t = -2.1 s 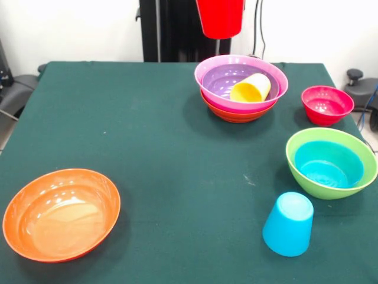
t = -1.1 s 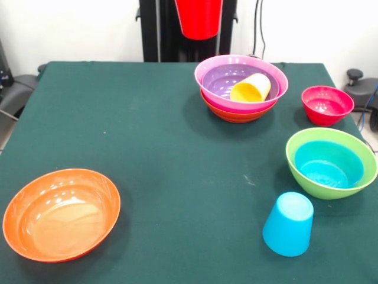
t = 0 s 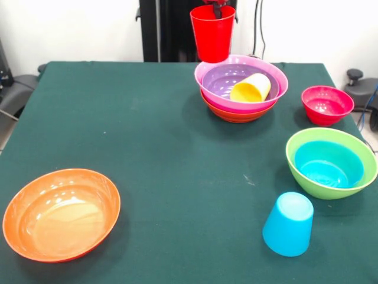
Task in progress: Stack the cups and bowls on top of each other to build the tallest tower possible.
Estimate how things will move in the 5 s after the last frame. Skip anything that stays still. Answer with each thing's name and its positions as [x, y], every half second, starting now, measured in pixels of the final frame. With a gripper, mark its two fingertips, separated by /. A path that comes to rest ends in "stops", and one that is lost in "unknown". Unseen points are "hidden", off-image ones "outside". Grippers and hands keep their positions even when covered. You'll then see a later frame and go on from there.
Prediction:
red cup: [213, 33] [220, 40] [224, 46] [221, 49] [217, 52] [217, 54] [221, 54] [228, 57] [231, 62] [229, 68] [227, 73]
yellow cup: [250, 89] [250, 89] [250, 89] [248, 88] [244, 87] [237, 85] [239, 85] [248, 85] [253, 86] stops
gripper: [224, 39]/[224, 39] [222, 45]/[222, 45] [236, 51]/[236, 51] [219, 50]/[219, 50] [220, 56]/[220, 56] [224, 58]/[224, 58] [227, 58]/[227, 58] [234, 61]/[234, 61] [238, 67]/[238, 67] [237, 74]/[237, 74] [234, 75]/[234, 75]

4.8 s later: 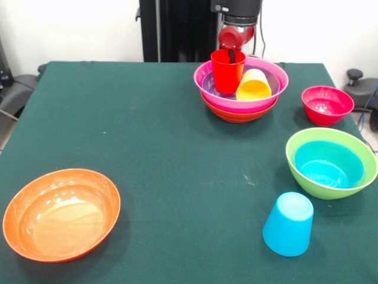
red cup: [228, 71] [226, 76] [224, 79] stops
gripper: [234, 75]/[234, 75] [235, 74]/[232, 77] [239, 74]/[232, 79] [245, 71]/[236, 74] [254, 51]/[240, 54] [272, 49]/[259, 52] [273, 92]/[254, 94] [256, 113]/[235, 111] [254, 117]/[231, 113] [269, 123]/[247, 119] [276, 132]/[255, 128]

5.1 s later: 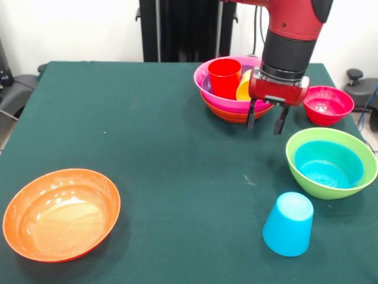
green bowl: [331, 163] [331, 163] [331, 163] [331, 163] [331, 163] [331, 163] [331, 163] [330, 162] [322, 157] [322, 150] [321, 152]
teal bowl: [329, 165] [329, 165] [329, 165] [329, 165] [329, 165] [329, 165] [329, 165] [327, 164] [318, 157] [319, 149] [319, 154]
gripper: [275, 134]/[254, 130] [276, 133]/[254, 128] [295, 120]/[272, 115] [287, 123]/[264, 119] [276, 134]/[254, 130] [284, 143]/[261, 140] [301, 142]/[279, 140] [306, 143]/[284, 141] [311, 142]/[290, 140] stops

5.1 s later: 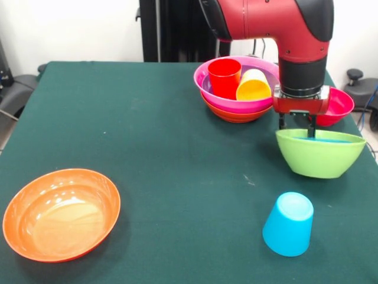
green bowl: [321, 153] [328, 162] [328, 162] [328, 162] [328, 162] [329, 162] [331, 164] [334, 167] [337, 169] stops
teal bowl: [320, 154] [326, 164] [326, 164] [326, 164] [326, 164] [326, 165] [328, 166] [331, 169] [334, 172] [335, 172] [337, 173]
gripper: [309, 141]/[289, 139] [307, 138]/[286, 137] [305, 138]/[283, 137] [302, 139]/[281, 137] [299, 140]/[277, 138] [298, 144]/[276, 141] [299, 144]/[277, 142] [304, 148]/[282, 146] [307, 150]/[285, 148] [308, 151]/[286, 149] [310, 152]/[288, 150]

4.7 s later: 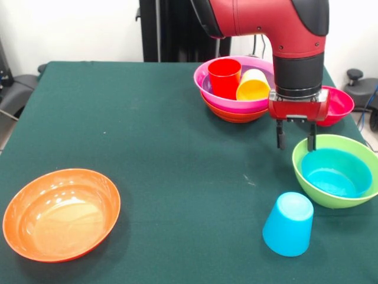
green bowl: [339, 171] [340, 172] [341, 172] [342, 172] [343, 172] [343, 172] [342, 171] [341, 167] [338, 159] [320, 138] [317, 109]
teal bowl: [337, 173] [337, 173] [338, 174] [339, 174] [341, 174] [340, 173] [337, 170] [335, 164] [332, 155] [315, 134] [310, 105]
gripper: [309, 151]/[287, 150] [310, 152]/[288, 150] [316, 154]/[293, 153] [326, 155]/[302, 154] [334, 151]/[311, 150] [326, 152]/[303, 150] [316, 155]/[294, 152] [302, 155]/[302, 155] [299, 149]/[299, 149] [276, 129]/[276, 129] [274, 102]/[274, 102]

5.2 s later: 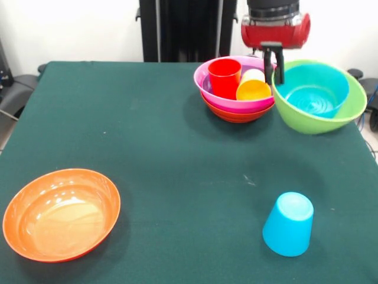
green bowl: [319, 96] [323, 72] [292, 56] [267, 38] [261, 27] [251, 27] [234, 30] [230, 30] [232, 32] [231, 34] [231, 35]
teal bowl: [312, 91] [316, 63] [285, 45] [261, 27] [256, 16] [247, 17] [231, 20] [228, 21] [228, 24] [228, 26] [227, 27]
gripper: [276, 85]/[276, 85] [277, 61]/[277, 61] [247, 46]/[247, 46] [219, 32]/[219, 32] [224, 22]/[224, 22] [219, 25]/[219, 25] [196, 28]/[196, 28] [198, 30]/[198, 30] [199, 32]/[199, 32] [200, 35]/[200, 35] [201, 37]/[201, 37]

